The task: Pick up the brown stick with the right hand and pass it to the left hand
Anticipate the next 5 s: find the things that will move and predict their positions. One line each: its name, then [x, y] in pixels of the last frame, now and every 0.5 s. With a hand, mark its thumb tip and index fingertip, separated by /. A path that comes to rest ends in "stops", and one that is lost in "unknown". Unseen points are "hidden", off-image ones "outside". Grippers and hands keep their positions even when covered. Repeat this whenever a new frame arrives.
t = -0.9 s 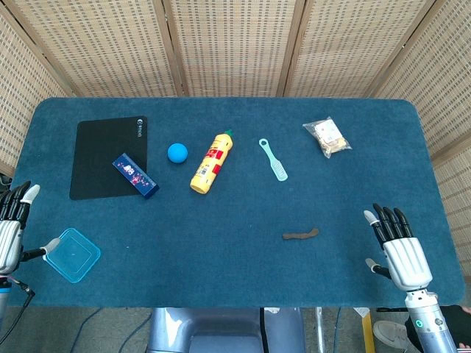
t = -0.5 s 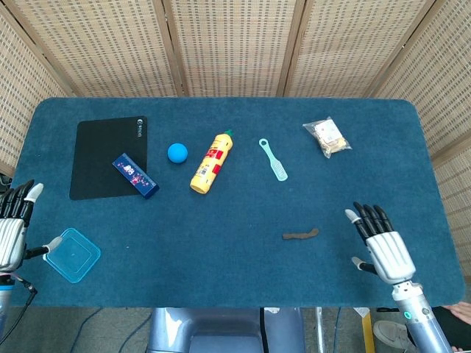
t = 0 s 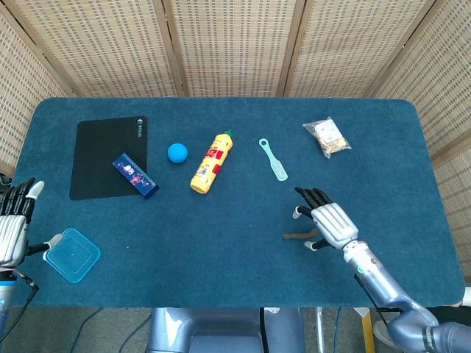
brown stick: [301, 235] [301, 235] [301, 235] [301, 235] [302, 235] [301, 234] [275, 222] [241, 213] [235, 210] [237, 209] [239, 208]
left robot hand: [61, 235]/[43, 182] [64, 235]/[47, 182] [65, 235]/[48, 182] [66, 235]/[50, 182] [66, 235]/[51, 182] [68, 234]/[54, 181] [105, 222]/[108, 172] [163, 222]/[177, 186] [198, 215]/[211, 194] [213, 212]/[222, 198] [219, 212]/[227, 201]
right robot hand: [306, 243]/[294, 218] [293, 239]/[288, 223] [299, 240]/[294, 228] [302, 240]/[299, 231] [305, 239]/[303, 232] [304, 237]/[303, 232] [279, 225]/[278, 220] [244, 216]/[243, 211] [237, 214]/[237, 208] [239, 213]/[239, 208] [241, 212]/[241, 207]

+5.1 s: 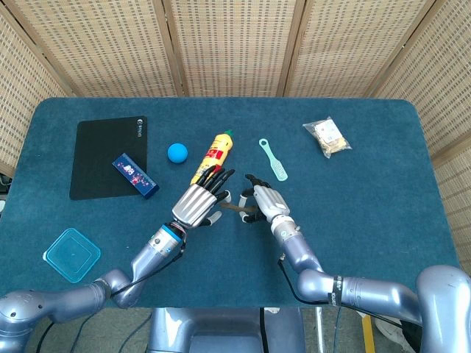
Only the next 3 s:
brown stick: [239, 208] [240, 209] [242, 210] [243, 210] [245, 206] [234, 194] [196, 177]
left robot hand: [220, 213]/[228, 201] [224, 212]/[229, 204] [226, 211]/[229, 205] [227, 210]/[229, 205] [224, 206]/[226, 202] [210, 195]/[213, 190] [180, 171]/[183, 168]
right robot hand: [241, 212]/[241, 207] [243, 212]/[243, 207] [244, 213]/[244, 207] [246, 213]/[246, 207] [252, 209]/[252, 204] [274, 199]/[273, 194] [299, 195]/[298, 190]

